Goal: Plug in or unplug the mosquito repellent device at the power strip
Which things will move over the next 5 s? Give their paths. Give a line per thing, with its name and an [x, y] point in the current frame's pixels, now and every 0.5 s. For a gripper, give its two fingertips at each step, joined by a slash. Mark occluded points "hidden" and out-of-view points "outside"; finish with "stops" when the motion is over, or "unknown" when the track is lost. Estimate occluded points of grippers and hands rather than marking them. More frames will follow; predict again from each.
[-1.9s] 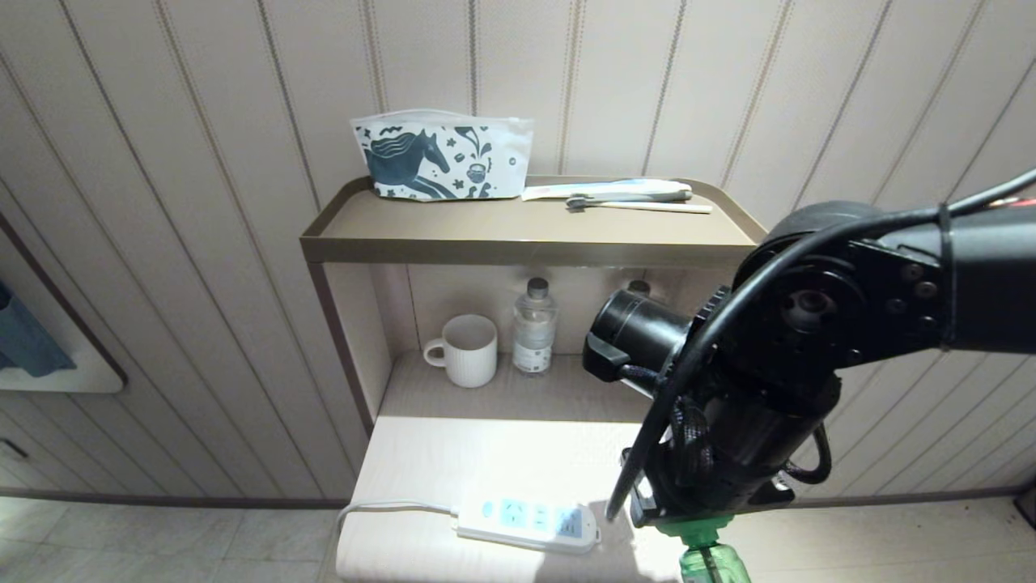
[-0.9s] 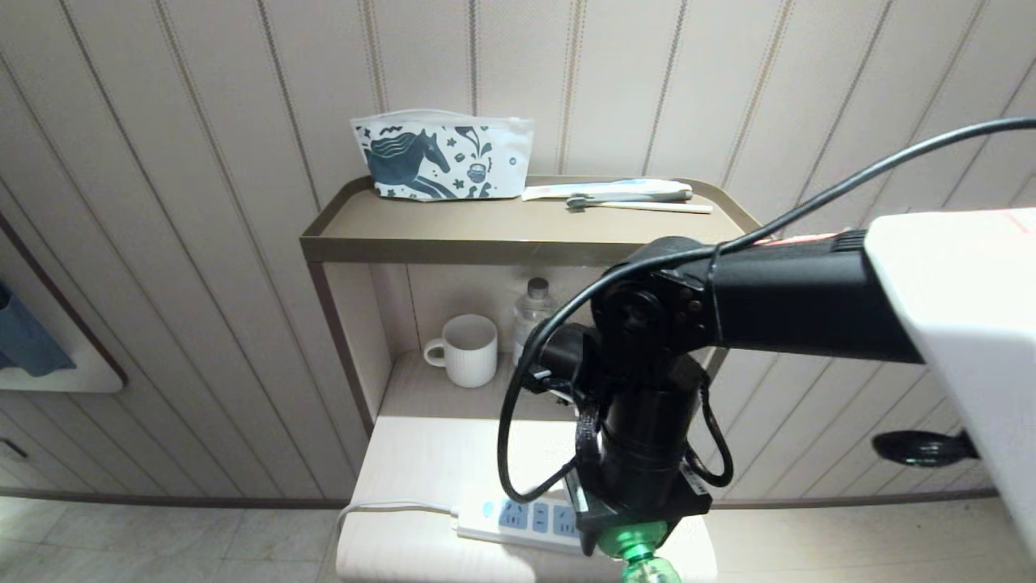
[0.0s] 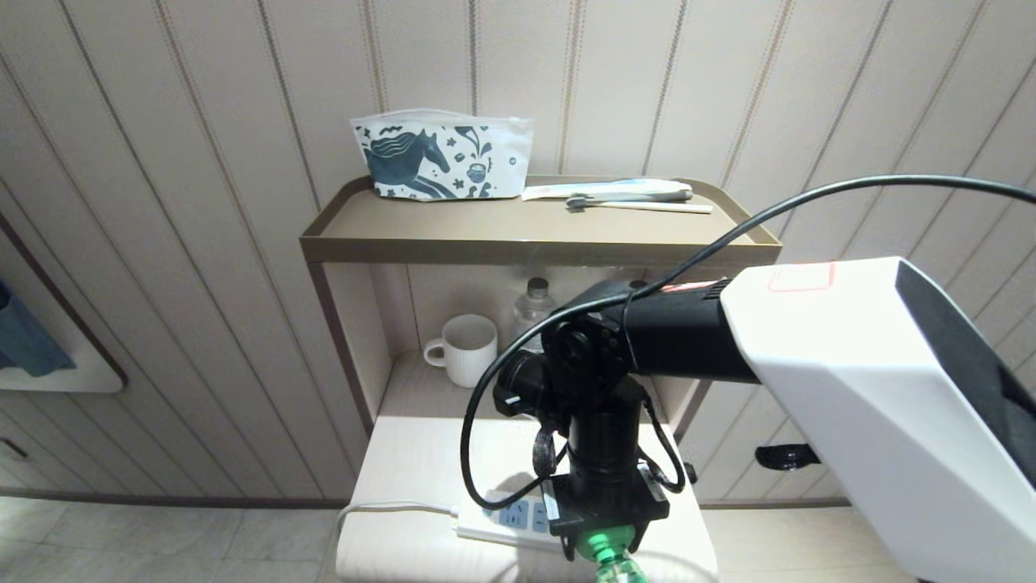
green mosquito repellent device: [614, 562] [601, 556] [593, 550] [591, 549] [593, 548] [592, 548] [589, 550] stops
robot's right gripper: [573, 560]/[629, 549] [561, 542]/[613, 532] [556, 533]/[607, 526] [554, 532]/[605, 525] [558, 529]/[608, 523] [557, 531]/[607, 525] [556, 530]/[607, 527] [553, 532]/[604, 529] [550, 532]/[600, 529] [547, 532]/[595, 531] [548, 521]/[596, 522]

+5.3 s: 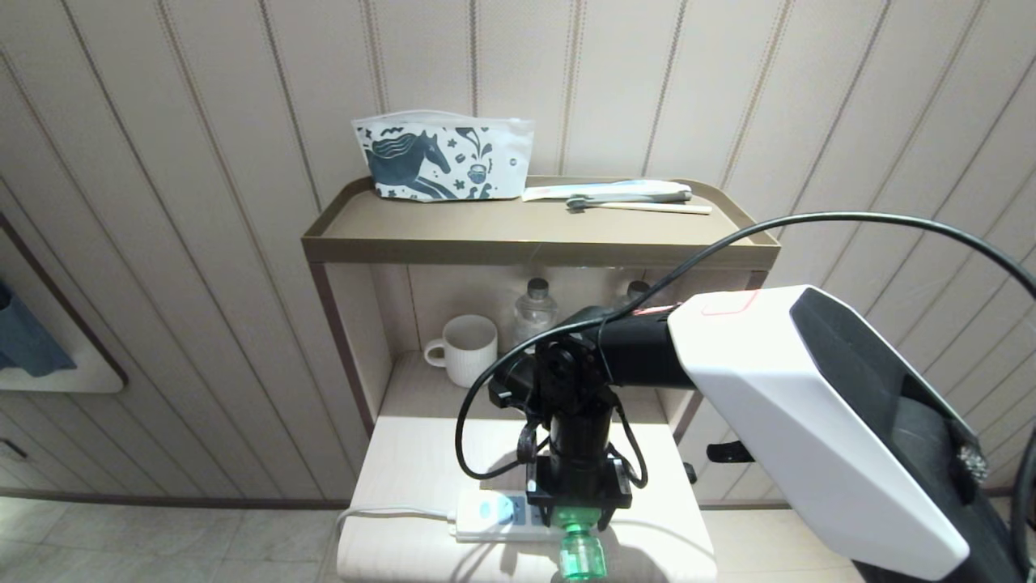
green mosquito repellent device: [580, 541] [580, 541] [580, 538] [578, 532] [576, 526] stops
robot's right gripper: [551, 521]/[598, 523] [555, 526]/[602, 527] [554, 525]/[600, 526] [561, 523]/[606, 523] [565, 524]/[609, 524] [564, 515]/[613, 514] [554, 508]/[618, 508] [540, 484]/[614, 487] [532, 465]/[613, 469] [545, 428]/[621, 433] [651, 390]/[656, 390]

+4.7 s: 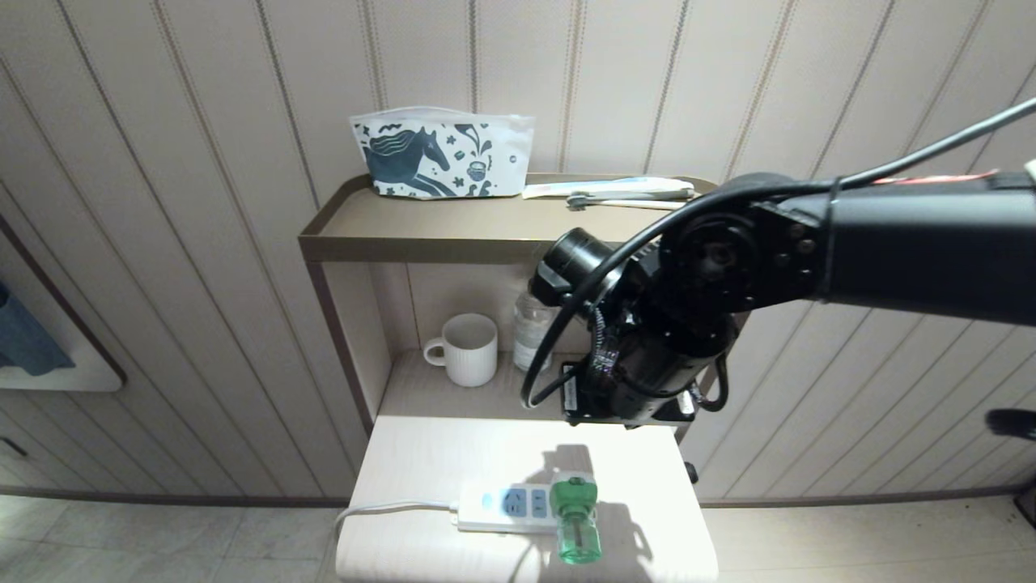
robot's right gripper: [577, 422]/[630, 423] [728, 357]/[732, 357] [1029, 331]/[1034, 332] outside outside outside outside stops

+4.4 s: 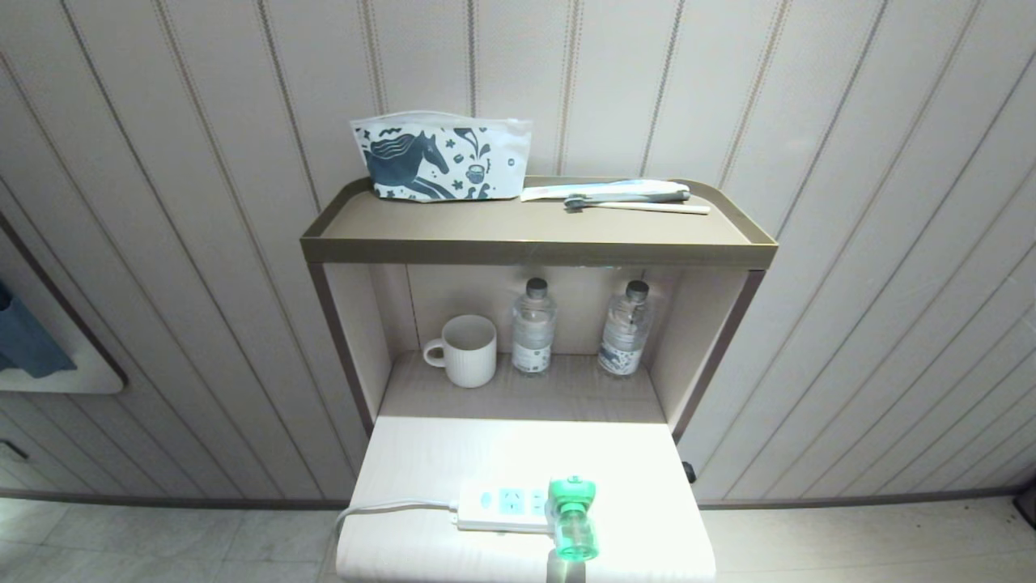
robot's right gripper: outside outside outside outside outside outside [772, 354]/[775, 354] [657, 440]/[691, 430] [588, 464]/[661, 455] [556, 483]/[638, 472] [540, 492]/[620, 479]

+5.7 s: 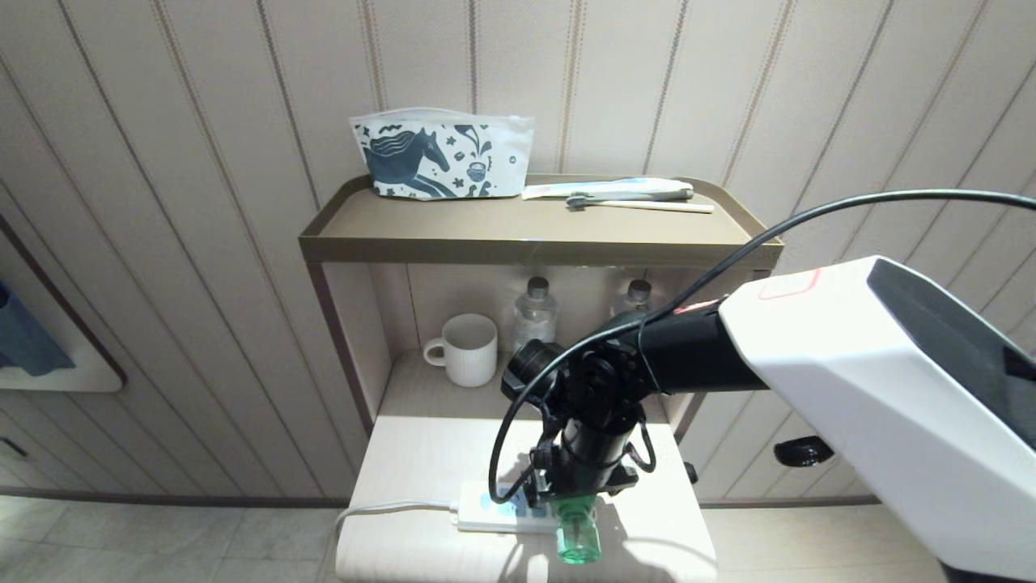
green mosquito repellent device: [575, 518] [575, 518] [575, 518] [575, 518] [575, 518] [574, 516] [571, 506] [568, 502] stops
white power strip: [526, 507] [526, 507] [526, 507] [526, 507] [526, 507] [525, 505] [523, 495] [521, 491] stops
robot's left gripper: outside outside outside outside outside outside outside outside [300, 484]/[301, 484] [444, 491]/[445, 491] [464, 471]/[466, 472]
robot's right gripper: [532, 502]/[611, 487] [519, 501]/[600, 498] [518, 493]/[599, 497] [527, 494]/[609, 499] [545, 492]/[593, 495] [546, 492]/[590, 495] [549, 476]/[593, 480] [547, 474]/[590, 477] [539, 470]/[582, 473] stops

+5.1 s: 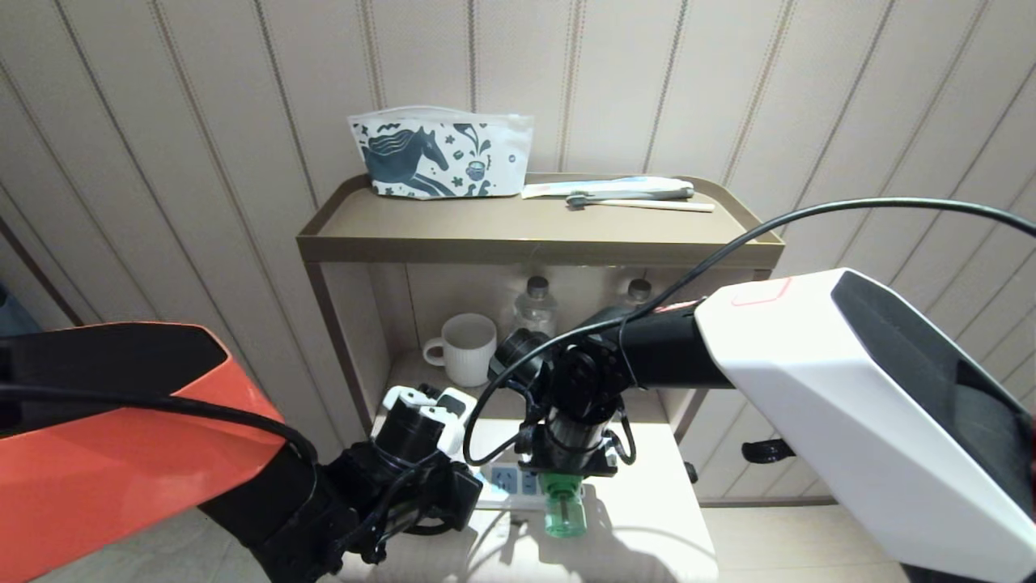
green mosquito repellent device: [563, 496] [563, 496] [563, 496] [562, 495] [562, 492] [563, 486] [564, 484] [562, 484] [563, 479] [569, 468] [576, 465]
robot's left gripper: [465, 471]/[466, 472] [466, 473]/[467, 474] [470, 481]/[471, 482] [471, 482]/[472, 483] [475, 493]/[476, 494] [477, 496]/[479, 497] [479, 498]/[481, 499] [477, 501]/[478, 502] [477, 500]/[478, 501] [485, 457]/[486, 458] [447, 393]/[449, 394]
robot's right gripper: [538, 476]/[580, 479] [536, 477]/[579, 479] [535, 477]/[577, 479] [535, 478]/[577, 480] [533, 470]/[575, 473] [537, 457]/[579, 458] [536, 452]/[578, 450] [535, 454]/[577, 450] [535, 450]/[578, 446] [541, 438]/[584, 435] [546, 433]/[591, 431]

